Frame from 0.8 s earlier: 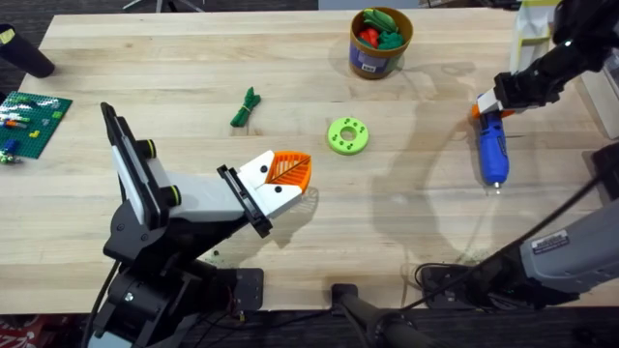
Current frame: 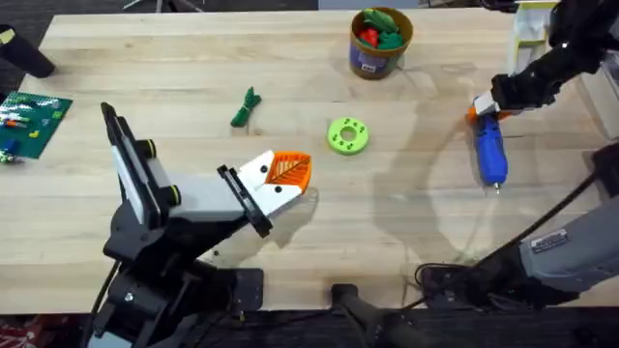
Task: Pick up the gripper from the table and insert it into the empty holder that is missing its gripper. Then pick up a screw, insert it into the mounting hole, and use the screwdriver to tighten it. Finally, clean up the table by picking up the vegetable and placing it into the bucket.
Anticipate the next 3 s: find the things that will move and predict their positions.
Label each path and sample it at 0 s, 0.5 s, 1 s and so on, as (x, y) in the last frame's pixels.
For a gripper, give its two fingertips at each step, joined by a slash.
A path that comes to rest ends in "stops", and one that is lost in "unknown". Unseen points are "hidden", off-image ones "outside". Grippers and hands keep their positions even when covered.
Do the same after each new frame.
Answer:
right gripper: (468, 118)/(493, 120) (453, 122)/(504, 120) (464, 120)/(514, 121) (462, 125)/(508, 125) (460, 130)/(503, 129) (465, 130)/(498, 131) (471, 130)/(494, 131)

